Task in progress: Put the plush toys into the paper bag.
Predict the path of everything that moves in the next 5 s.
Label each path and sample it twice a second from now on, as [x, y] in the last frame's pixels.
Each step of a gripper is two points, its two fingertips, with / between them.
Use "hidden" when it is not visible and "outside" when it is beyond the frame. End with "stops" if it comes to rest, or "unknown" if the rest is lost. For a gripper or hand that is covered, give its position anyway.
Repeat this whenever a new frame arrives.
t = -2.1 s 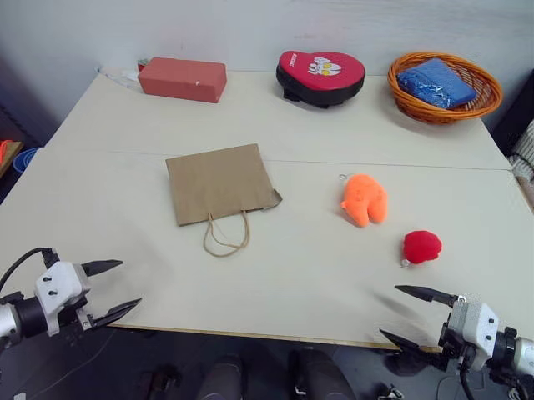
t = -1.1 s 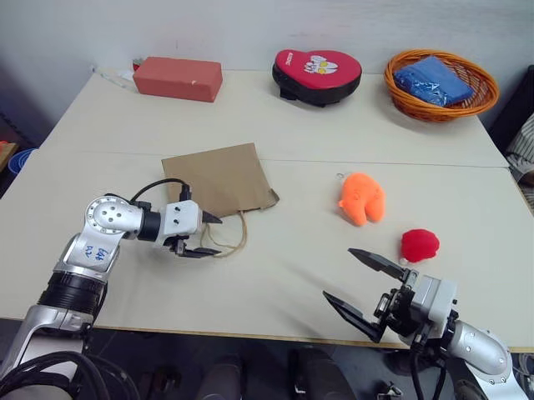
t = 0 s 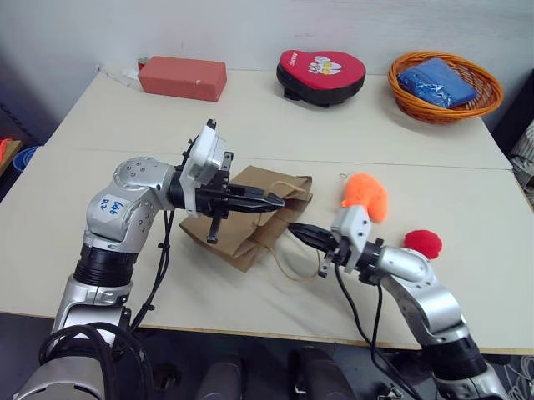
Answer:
orange plush toy: [364, 199] [361, 197] [357, 194] [357, 194] [357, 194] [357, 194] [343, 202] [307, 218] [281, 221] [260, 223] [262, 224]
left gripper: [284, 202]/[284, 205] [281, 186]/[280, 189] [271, 165]/[270, 168] [252, 151]/[252, 155] [267, 171]/[266, 174] [271, 176]/[271, 179] [273, 175]/[273, 179] [275, 176]/[275, 179] [279, 177]/[279, 180] stops
right gripper: [288, 226]/[289, 228] [258, 232]/[259, 235] [248, 229]/[249, 233] [260, 229]/[259, 236] [311, 208]/[302, 235] [371, 170]/[357, 182] [350, 191]/[348, 194] [317, 202]/[315, 206] [293, 202]/[291, 205] [292, 201]/[288, 207] [423, 205]/[401, 227]

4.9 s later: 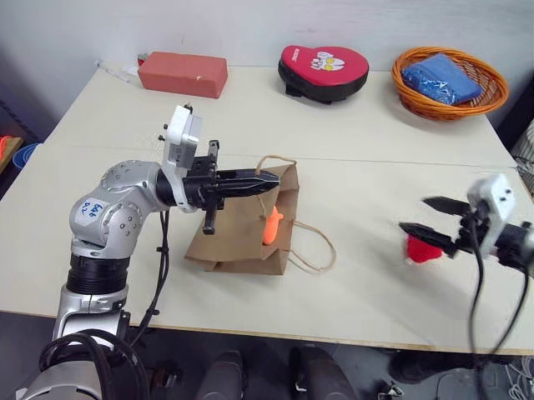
brown paper bag: [245, 224] [242, 226] [242, 226] [242, 226] [242, 226] [242, 225] [241, 222] [244, 212] [253, 214] [253, 217] [242, 220]
orange plush toy: [263, 224] [259, 227] [259, 227] [259, 227] [259, 227] [260, 224] [261, 216] [272, 207] [278, 215] [278, 219] [264, 220]
red plush toy: [424, 246] [412, 234] [412, 231] [415, 229] [404, 226] [370, 221] hidden hidden hidden hidden hidden
left gripper: [279, 178]/[279, 182] [282, 181]/[282, 184] [282, 181]/[282, 184] [282, 181]/[282, 184] [282, 180]/[282, 184] [285, 177]/[285, 181] [294, 173]/[294, 177] [290, 174]/[290, 177] stops
right gripper: [422, 200]/[399, 224] [427, 239]/[415, 248] [416, 232]/[412, 247] [413, 224]/[408, 250] [397, 219]/[395, 240] [333, 219]/[331, 232] [248, 228]/[246, 238] [250, 223]/[249, 235] [296, 206]/[289, 228] [354, 233]/[344, 246] [311, 255]/[310, 258]

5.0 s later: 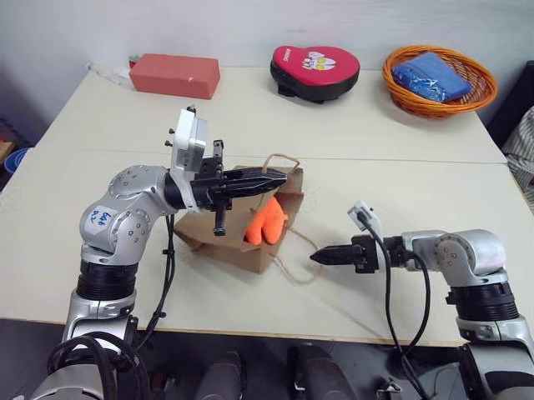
brown paper bag: [242, 220] [246, 220] [245, 219] [244, 218] [258, 207] [296, 195] [291, 196] [290, 197] [283, 194] [279, 198] [279, 206]
orange plush toy: [264, 220] [270, 220] [269, 218] [267, 216] [276, 204] [309, 189] [302, 191] [300, 191] [292, 185] [291, 187] [294, 193]
red plush toy: hidden hidden hidden [247, 228] [259, 222] [298, 215] [294, 216] [293, 216] [281, 211] hidden hidden
left gripper: [287, 177]/[287, 180] [286, 177]/[286, 180] [281, 172]/[281, 175] [276, 168]/[276, 171] [276, 159]/[276, 163] [279, 143]/[279, 148] [260, 138]/[266, 162] [219, 182]/[232, 215] [236, 204]/[258, 236] [239, 209]/[261, 234] [239, 210]/[250, 224]
right gripper: [311, 255]/[310, 258] [337, 240]/[335, 242] [331, 236]/[330, 238] [325, 232]/[324, 233] [337, 196]/[336, 199] [369, 127]/[368, 130] [359, 165]/[354, 168] [351, 219]/[348, 229] [296, 229]/[295, 234] [284, 230]/[284, 233] [293, 232]/[293, 234]

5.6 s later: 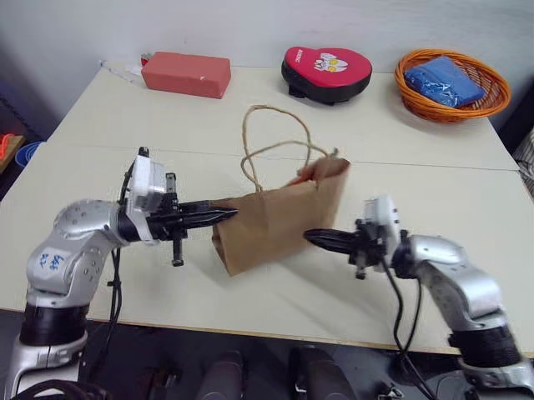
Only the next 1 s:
brown paper bag: [279, 217] [283, 224] [285, 229]
orange plush toy: [298, 201] [297, 215] [295, 223]
left gripper: [238, 210]/[237, 212] [231, 207]/[231, 220] [224, 197]/[225, 224]
right gripper: [304, 233]/[304, 236] [357, 241]/[357, 245] [395, 250]/[395, 253]

